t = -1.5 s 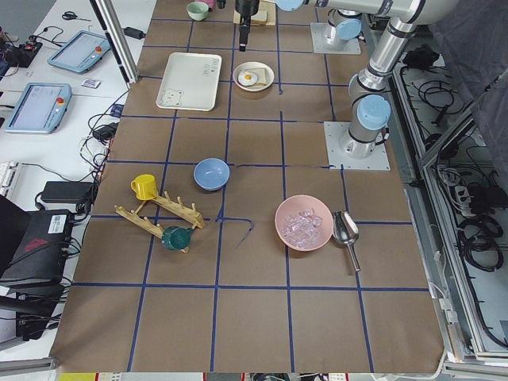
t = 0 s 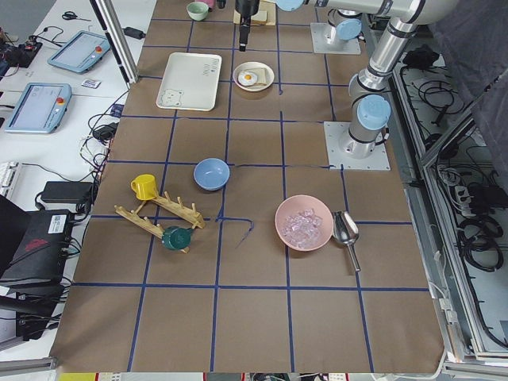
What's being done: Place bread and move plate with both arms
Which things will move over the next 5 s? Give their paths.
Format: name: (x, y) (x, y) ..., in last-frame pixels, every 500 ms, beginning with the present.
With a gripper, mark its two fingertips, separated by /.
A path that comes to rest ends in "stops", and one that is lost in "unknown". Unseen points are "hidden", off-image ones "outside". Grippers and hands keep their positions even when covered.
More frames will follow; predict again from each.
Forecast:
robot's right gripper: outside outside outside outside outside outside outside outside (251, 4)/outside (260, 19)/(262, 5) (261, 23)/(263, 8)

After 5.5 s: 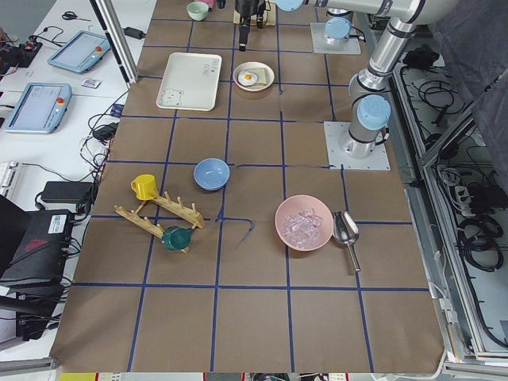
slice of bread: (255, 16) (254, 15) (250, 17) (245, 19) (243, 28) (245, 44) (246, 61) (250, 65) (251, 67) stops
robot's left gripper: (242, 52)/(243, 36) (242, 52)/(243, 36) (242, 52)/(243, 36) (242, 52)/(243, 36) (242, 52)/(243, 36) (242, 52)/(243, 36) (242, 52)/(243, 36) (242, 52)/(243, 36) (242, 52)/(243, 37) (240, 52)/(242, 36) (246, 64)/(247, 49)
robot's right gripper: (259, 24)/(260, 10) (260, 21)/(260, 14) (260, 19)/(260, 18) (252, 16)/(252, 14) (243, 16)/(244, 15) (250, 46)/(251, 45) (254, 57)/(254, 56) (257, 61)/(257, 60) (254, 64)/(257, 55) (238, 41)/(242, 28) (226, 3)/outside

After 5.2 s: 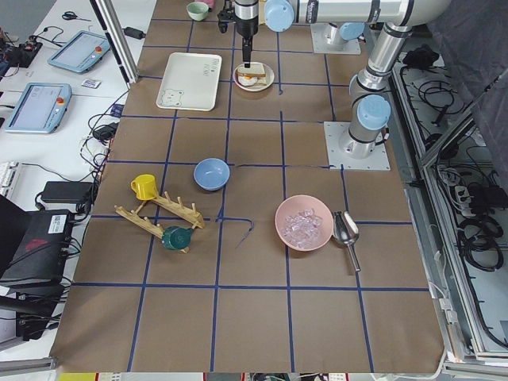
cream plate with egg toast: (253, 76) (253, 76) (254, 77) (254, 79) (253, 77) (241, 72) (219, 67) (208, 71) (197, 77) stops
robot's left gripper: (250, 73)/(250, 58) (259, 90)/(256, 76) (264, 97)/(259, 84) (263, 99)/(260, 89) (260, 94)/(260, 93) (247, 84)/(247, 83) (226, 81)/(226, 80) (205, 85)/(205, 85) (201, 92)/(201, 91) (201, 89)/(197, 76) (218, 65)/(213, 47)

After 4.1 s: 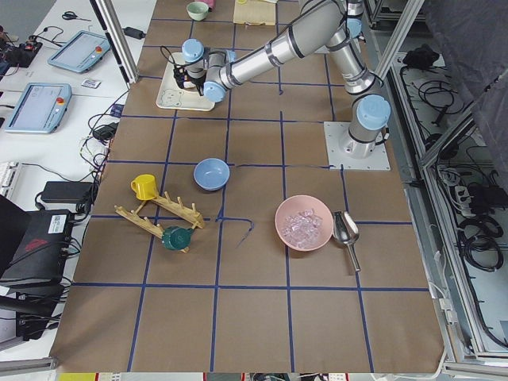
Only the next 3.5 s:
robot's left gripper: (200, 92)/(200, 91) (203, 85)/(199, 70) (223, 60)/(218, 42) (248, 45)/(244, 28) (253, 49)/(254, 33) (242, 57)/(244, 41) (232, 57)/(234, 42) (232, 57)/(234, 41)

